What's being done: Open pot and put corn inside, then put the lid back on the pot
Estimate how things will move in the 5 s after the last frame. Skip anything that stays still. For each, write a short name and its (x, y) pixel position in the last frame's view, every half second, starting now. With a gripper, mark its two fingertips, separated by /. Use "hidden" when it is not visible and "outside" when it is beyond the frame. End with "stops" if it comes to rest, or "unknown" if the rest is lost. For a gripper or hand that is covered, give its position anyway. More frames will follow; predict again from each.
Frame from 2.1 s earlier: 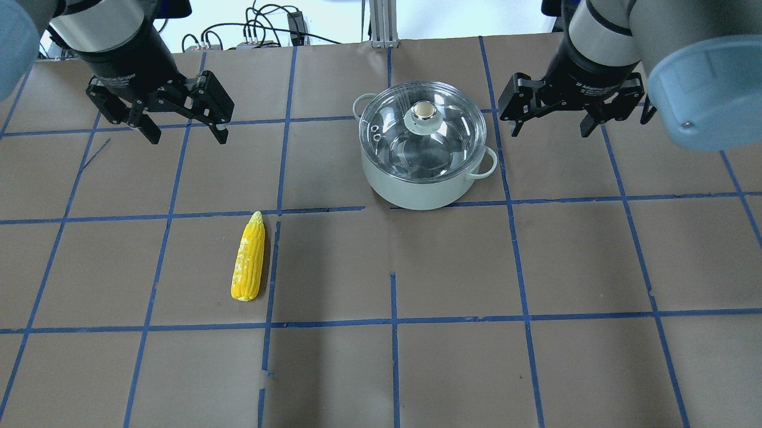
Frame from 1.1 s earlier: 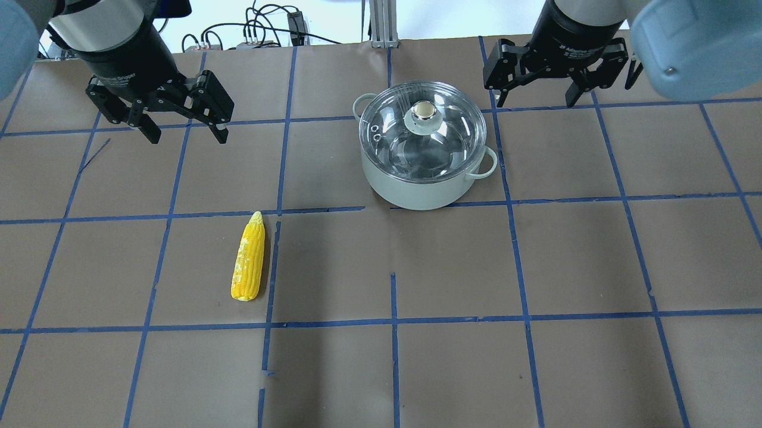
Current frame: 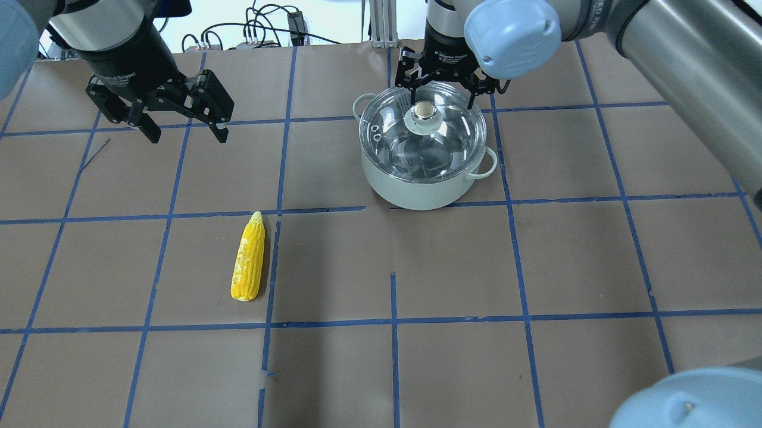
glass pot lid: (423, 131) (423, 131) (423, 131) (423, 131) (425, 130) (431, 127) (460, 122) (542, 127) (586, 152) stops
robot's left gripper: (160, 138)/(223, 138) (161, 139)/(223, 138) (161, 139)/(224, 139) (161, 139)/(224, 139) (161, 139)/(224, 139) (161, 139)/(224, 139) (165, 145)/(226, 145) (184, 166)/(240, 167) (204, 215)/(252, 217) (217, 252)/(260, 256) (229, 260)/(269, 264)
robot's right gripper: (416, 101)/(468, 106) (404, 106)/(452, 111) (402, 110)/(449, 114) (403, 111)/(446, 115) (412, 115)/(438, 117) (416, 110)/(442, 112) (444, 99)/(474, 101) (529, 100)/(565, 103) (570, 124)/(608, 127) stops

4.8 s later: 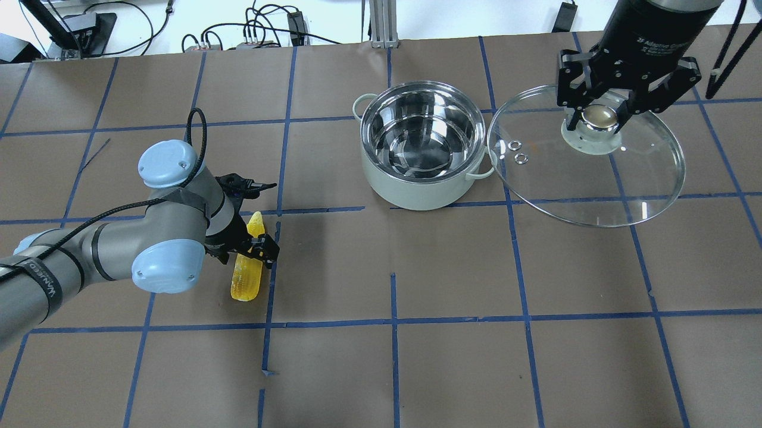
glass pot lid: (586, 155) (585, 155) (585, 155) (601, 152) (616, 150) (618, 149) (622, 149) (619, 149) (556, 146) (497, 142) (454, 140)
yellow corn cob: (249, 257) (248, 257) (247, 235) (281, 183) (344, 133) (400, 123) (411, 136) (413, 145) stops
robot's left gripper: (227, 259)/(268, 263) (234, 261)/(265, 264) (239, 244)/(258, 246) (253, 183)/(272, 184) (340, 125)/(353, 123) (395, 115)/(407, 113) (402, 130)/(415, 128) (385, 127)/(430, 119) (321, 106)/(370, 102) (211, 113)/(267, 116) (158, 156)/(221, 159)
robot's right gripper: (570, 127)/(608, 130) (569, 127)/(608, 130) (569, 127)/(608, 130) (583, 125)/(622, 128) (600, 123)/(638, 125) (600, 123)/(638, 125) (608, 122)/(646, 124) (610, 123)/(647, 126) (583, 123)/(620, 125) (468, 120)/(499, 121) (414, 120)/(442, 119)

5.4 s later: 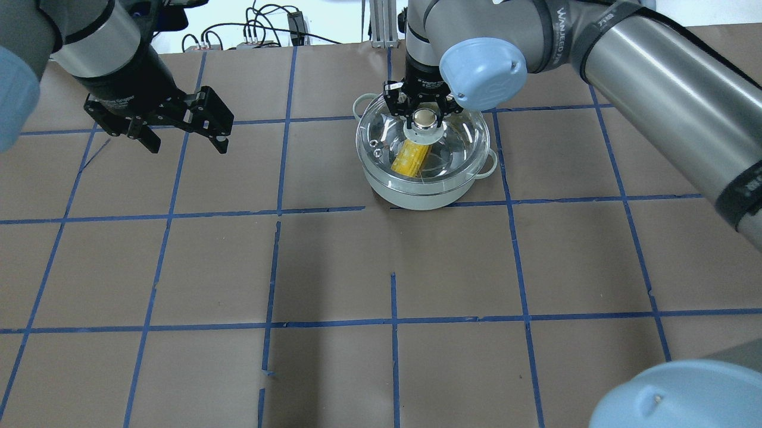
robot's left gripper: (160, 148)/(223, 148) (155, 131)/(218, 129) (158, 130)/(220, 128) (155, 131)/(218, 128) stops
robot's right gripper: (410, 125)/(436, 124) (409, 127)/(435, 126) (409, 124)/(434, 123) (410, 122)/(435, 121) (410, 122)/(435, 121) (409, 121)/(434, 119) (409, 118)/(434, 117) (410, 118)/(435, 117) (409, 116)/(435, 115) (405, 114)/(436, 113) (402, 97)/(435, 96)

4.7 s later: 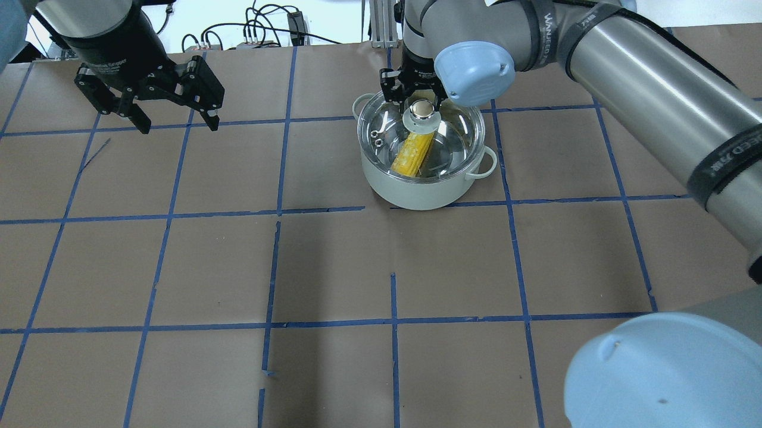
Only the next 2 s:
robot's right gripper: (403, 109)/(435, 108) (406, 90)/(442, 89) (418, 74)/(468, 72) (477, 99)/(534, 97) (512, 133)/(573, 132)

